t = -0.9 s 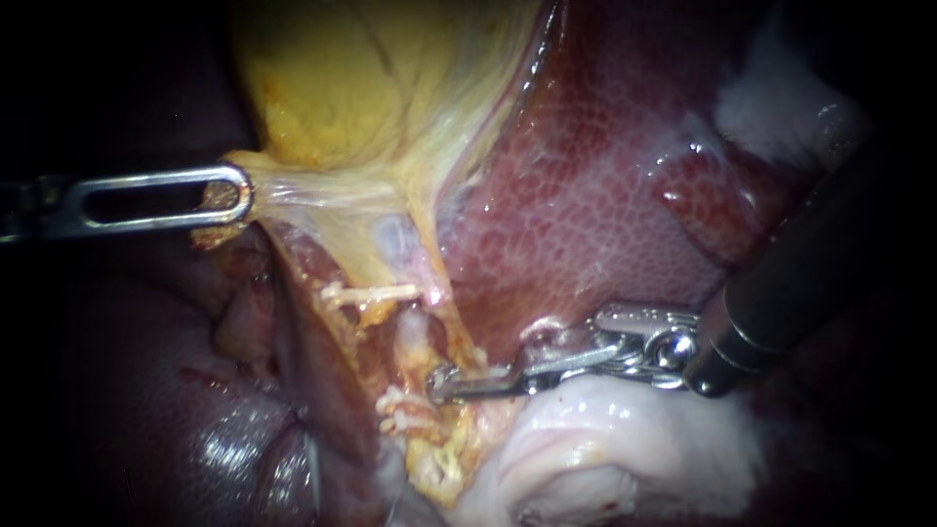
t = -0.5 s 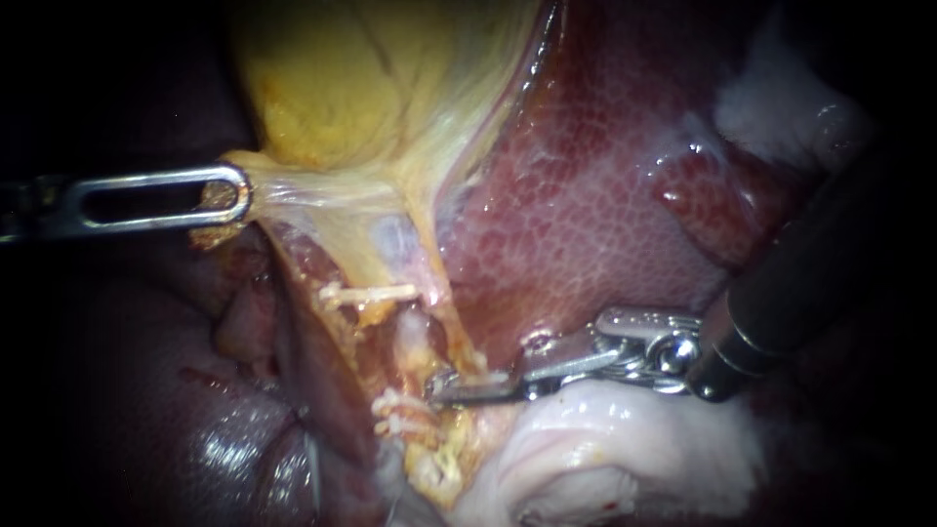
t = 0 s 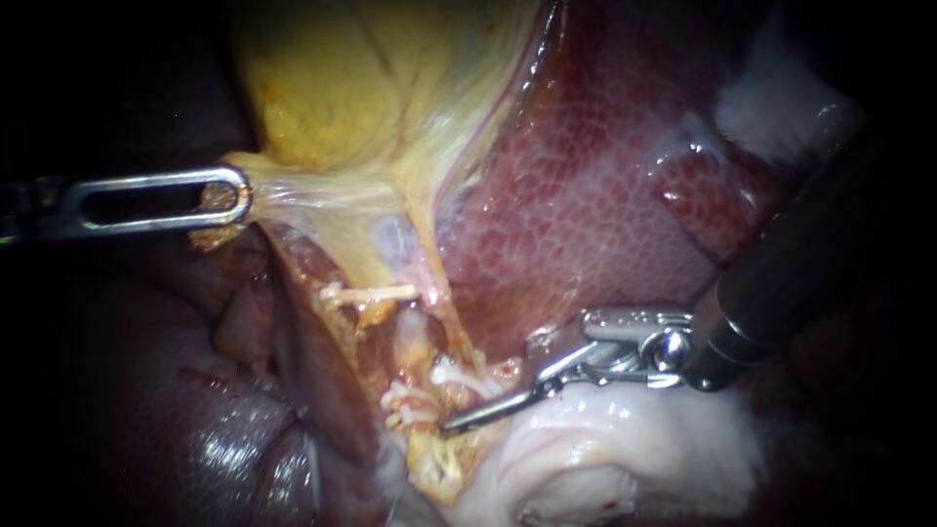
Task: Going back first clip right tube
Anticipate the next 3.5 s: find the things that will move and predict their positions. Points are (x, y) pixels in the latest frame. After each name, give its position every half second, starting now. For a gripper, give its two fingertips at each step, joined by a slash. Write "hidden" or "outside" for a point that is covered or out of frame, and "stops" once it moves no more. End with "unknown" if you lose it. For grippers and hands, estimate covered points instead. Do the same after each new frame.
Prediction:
right gripper: (442, 367)/(442, 429) (479, 360)/(480, 408) (462, 366)/(468, 417) (453, 360)/(457, 413) (446, 350)/(447, 407) (464, 330)/(465, 394) (517, 294)/(525, 374) (549, 272)/(561, 362)

